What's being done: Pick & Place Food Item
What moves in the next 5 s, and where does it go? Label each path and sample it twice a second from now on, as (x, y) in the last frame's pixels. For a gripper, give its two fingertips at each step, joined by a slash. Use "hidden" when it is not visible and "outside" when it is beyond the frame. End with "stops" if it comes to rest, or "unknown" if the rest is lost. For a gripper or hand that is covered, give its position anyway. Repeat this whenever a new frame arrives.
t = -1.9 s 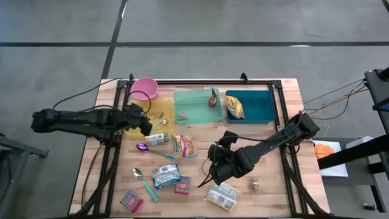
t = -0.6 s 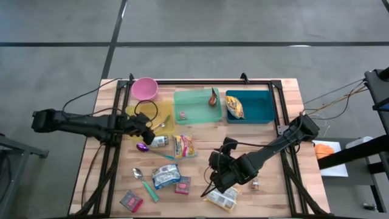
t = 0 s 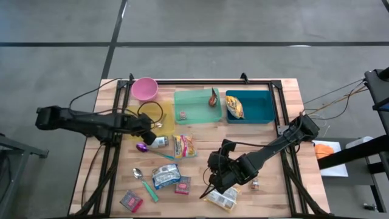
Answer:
robot's left gripper: (149, 131)/(150, 132) (150, 131)/(151, 132) (149, 128)/(154, 133) (154, 124)/(160, 130) (173, 134)/(175, 143) stops
robot's right gripper: (210, 160)/(212, 153) (210, 161)/(212, 154) (209, 161)/(212, 154) (213, 167)/(216, 160) (232, 173)/(237, 167) (240, 184)/(245, 178) (237, 190)/(242, 185) (234, 193)/(238, 188) (233, 191)/(237, 186) (231, 193)/(235, 188) (233, 197)/(236, 191)

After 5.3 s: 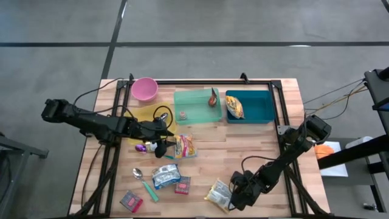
yellow and white snack bag: (221, 195) (224, 188) (226, 181) (230, 170) (235, 151) (241, 130) (248, 106) (246, 94) (244, 94) (242, 98) (239, 101)
robot's right gripper: (233, 196)/(236, 192) (236, 192)/(236, 192) (235, 183)/(235, 183) (238, 172)/(238, 172) (242, 157)/(242, 157) (246, 128)/(246, 128) (256, 104)/(256, 104) (252, 93)/(252, 93) (251, 100)/(251, 100) (241, 105)/(241, 105) (235, 107)/(235, 107)

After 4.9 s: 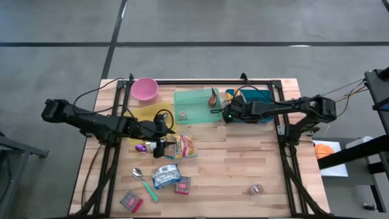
robot's right gripper: (236, 107)/(236, 107) (230, 111)/(235, 108) (231, 113)/(238, 108) (234, 143)/(238, 135) (243, 167)/(246, 158) (252, 186)/(252, 175) (256, 194)/(254, 184) (261, 197)/(259, 187) (260, 195)/(259, 184) stops

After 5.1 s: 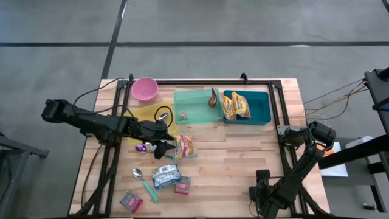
small glass jar: hidden hidden (244, 183) (226, 167) (215, 157) (212, 154) (209, 152) (207, 152) (205, 151) stops
robot's left gripper: (174, 140)/(176, 148) (174, 140)/(176, 148) (178, 139)/(181, 145) (193, 142)/(196, 147) (201, 148)/(204, 155) (206, 150)/(209, 156) stops
robot's right gripper: (258, 195)/(257, 186) (258, 195)/(257, 187) (246, 187)/(247, 180) (225, 167)/(228, 160) (215, 160)/(218, 153) (213, 157)/(215, 150) (210, 156)/(212, 148) (206, 157)/(209, 149) stops

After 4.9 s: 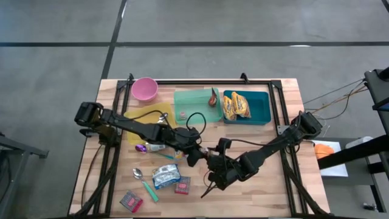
small glass jar: (205, 151) (200, 143) (189, 117) hidden hidden hidden hidden hidden hidden hidden hidden
robot's left gripper: (205, 151)/(207, 156) (198, 141)/(200, 146) (186, 115)/(189, 120) (183, 99)/(186, 104) (181, 94)/(184, 100) (183, 92)/(187, 97) (180, 94)/(184, 99) (178, 97)/(181, 102) (178, 100)/(180, 105) (178, 99)/(181, 106) (180, 96)/(184, 104)
robot's right gripper: (205, 156)/(208, 148) (205, 158)/(211, 145) (207, 159)/(215, 148) (206, 159)/(215, 149) (206, 161)/(215, 151) (205, 165)/(214, 155) (201, 165)/(210, 155) stops

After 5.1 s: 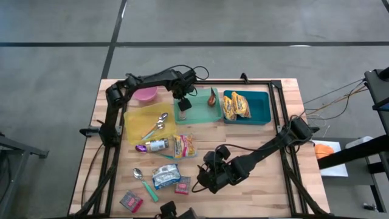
colorful candy bag: (185, 147) (185, 147) (185, 147) (185, 147) (185, 147) (185, 147) (185, 147) (186, 144) (187, 142) (192, 137) (208, 120)
robot's left gripper: (179, 96)/(183, 104) (176, 93)/(180, 102) (172, 100)/(176, 109) (169, 123)/(168, 135) (163, 131)/(165, 142) (162, 134)/(164, 145) (164, 133)/(164, 145) (163, 135)/(164, 146) (165, 134)/(165, 146) (164, 129)/(166, 139) (163, 128)/(166, 138)
robot's right gripper: (198, 165)/(207, 155) (198, 165)/(207, 155) (200, 166)/(209, 156) (202, 173)/(210, 162) (198, 163)/(207, 152) (195, 148)/(204, 140) (187, 144)/(195, 136) (184, 145)/(191, 138) (187, 142)/(188, 141) (193, 137)/(193, 137) (222, 118)/(222, 118)

